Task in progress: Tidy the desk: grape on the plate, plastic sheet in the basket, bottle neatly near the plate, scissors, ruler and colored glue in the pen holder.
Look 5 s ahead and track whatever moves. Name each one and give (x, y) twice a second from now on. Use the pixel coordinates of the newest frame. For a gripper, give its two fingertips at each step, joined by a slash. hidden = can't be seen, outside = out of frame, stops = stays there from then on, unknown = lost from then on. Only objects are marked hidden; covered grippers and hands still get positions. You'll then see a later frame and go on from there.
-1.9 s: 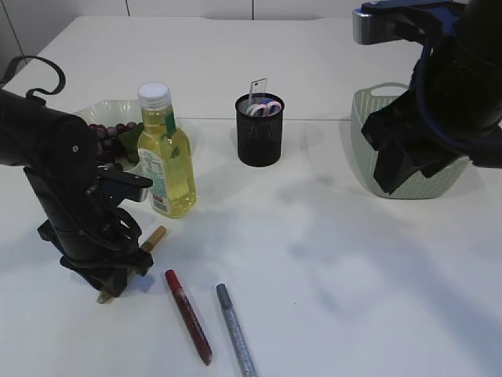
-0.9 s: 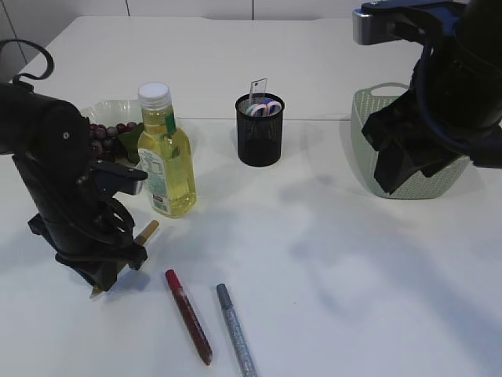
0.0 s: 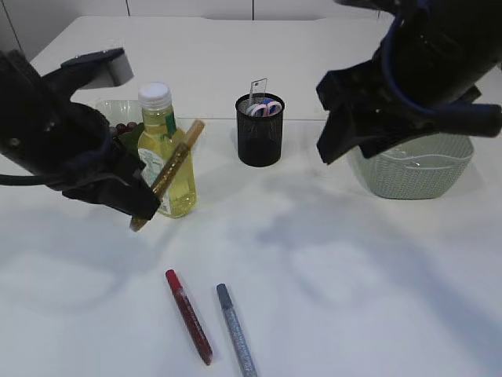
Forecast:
gold glitter glue pen: (167, 175) (206, 141) (212, 136) (216, 135) (224, 120) (228, 111) (228, 108) (228, 108) (232, 107) (246, 91) (252, 74)
robot's left gripper: (144, 209)/(148, 210) (190, 180)/(193, 180) (198, 176)/(201, 175) (199, 175)/(203, 175) (211, 162)/(214, 160) (218, 150)/(221, 148) (218, 147)/(221, 145) (216, 147)/(220, 145) (196, 150)/(229, 138) (179, 154)/(213, 151) (118, 188)/(149, 184)
robot's right gripper: (327, 156)/(363, 152) (273, 97)/(308, 106) (233, 92)/(270, 111) (220, 70)/(257, 95) (214, 62)/(251, 89) (212, 58)/(242, 81) (219, 71)/(231, 79) (219, 71)/(229, 77) (221, 73)/(230, 78) (243, 52)/(252, 56) (243, 44)/(251, 46)

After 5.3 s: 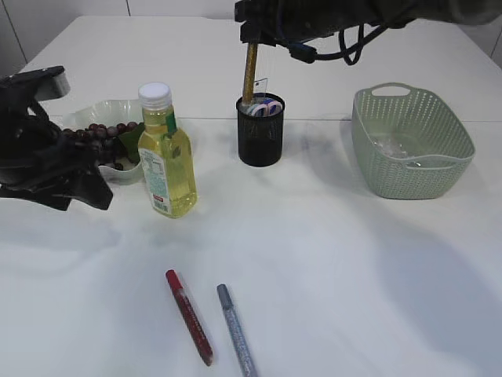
gold glitter glue pen: (250, 63) (245, 48) (254, 45) (253, 83) (251, 124) (253, 131) (253, 131) (253, 131) hidden hidden hidden
robot's left gripper: (77, 201)/(110, 199) (54, 203)/(89, 203) (54, 203)/(89, 203) (54, 203)/(89, 203) (57, 206)/(91, 205) (56, 208)/(91, 207) (53, 217)/(87, 216) (41, 265)/(77, 264) (35, 255)/(70, 255) stops
robot's right gripper: (245, 36)/(252, 37) (239, 23)/(245, 24) (249, 28)/(256, 27) (245, 50)/(256, 49) (235, 43)/(255, 43) (290, 10)/(316, 12) (276, 139)/(304, 134) (234, 239)/(263, 230) (222, 301)/(250, 290) (206, 298)/(234, 290) (209, 311)/(237, 302)

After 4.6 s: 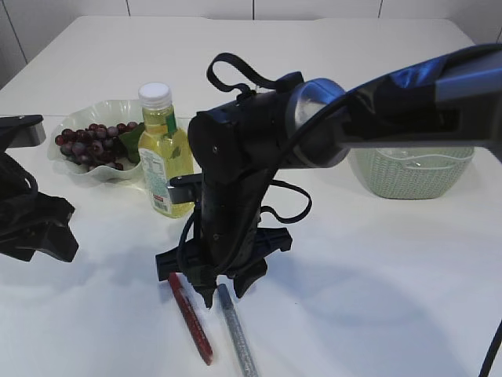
silver glitter glue pen: (237, 334) (237, 334) (237, 334) (237, 334) (236, 331) (250, 248) (251, 140) (250, 52) (253, 37) (255, 56) (253, 113)
robot's left gripper: (36, 253)/(71, 253) (37, 252)/(71, 252) (38, 251)/(72, 251) (39, 251)/(73, 251) (40, 249)/(74, 249) (40, 249)/(74, 248) (38, 254)/(72, 254) (34, 262)/(69, 262) stops
robot's right gripper: (206, 301)/(235, 293) (210, 311)/(238, 302) (217, 312)/(234, 307) (221, 311)/(232, 307) (217, 298)/(228, 294) (233, 223)/(242, 223) (241, 114)/(249, 116) (248, 20)/(255, 23) outside/(258, 1) (252, 36)/(259, 35) (241, 44)/(257, 43)

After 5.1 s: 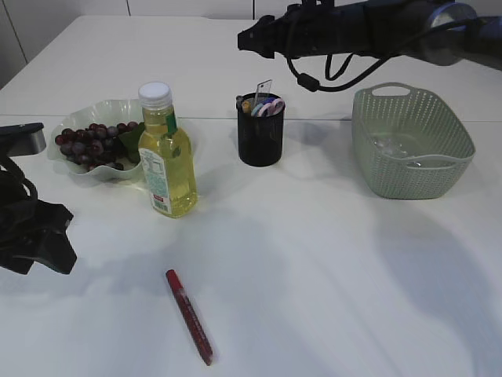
red glitter glue pen: (189, 317) (189, 317) (189, 317) (189, 317) (189, 317) (189, 317) (189, 317) (189, 317) (189, 317) (191, 317) (201, 278)
robot's left gripper: (34, 265)/(69, 264) (34, 265)/(69, 264) (24, 263)/(58, 266) (13, 261)/(47, 266) outside/(34, 257) (0, 256)/(35, 257) (1, 256)/(36, 256) stops
robot's right gripper: (242, 41)/(259, 41) (292, 49)/(315, 50) (214, 110)/(242, 104) (168, 139)/(201, 130) (188, 213)/(218, 202) (177, 283)/(207, 271) (162, 306)/(192, 293) (165, 305)/(194, 293) (171, 315)/(199, 303) (181, 313)/(191, 308) (186, 281)/(196, 277)

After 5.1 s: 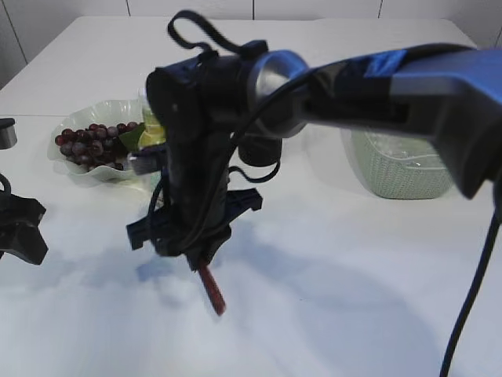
red glitter glue pen: (203, 271) (236, 163) (251, 85) (265, 27) (273, 26) (268, 50) (259, 99) (254, 123) stops
robot's left gripper: (4, 256)/(39, 256) (4, 256)/(39, 256) (5, 260)/(40, 259) (5, 261)/(39, 260) (4, 263)/(39, 262) (4, 263)/(39, 262) (4, 263)/(39, 262) (4, 263)/(39, 262) (6, 261)/(41, 260) (10, 256)/(45, 254) outside/(22, 217)
robot's right gripper: (194, 263)/(203, 260) (228, 159)/(236, 160) (249, 39)/(255, 44) (267, 5)/(273, 6) (269, 11)/(275, 12) (266, 44)/(271, 44) (257, 49)/(268, 49) (263, 52)/(279, 53) (376, 43)/(400, 40) (460, 69)/(491, 62) outside

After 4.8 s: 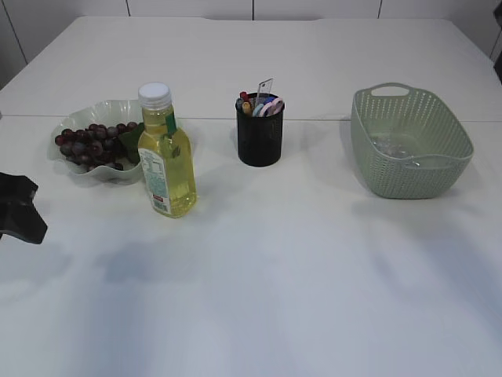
robot's left gripper: (4, 239)/(40, 236) outside outside outside stops

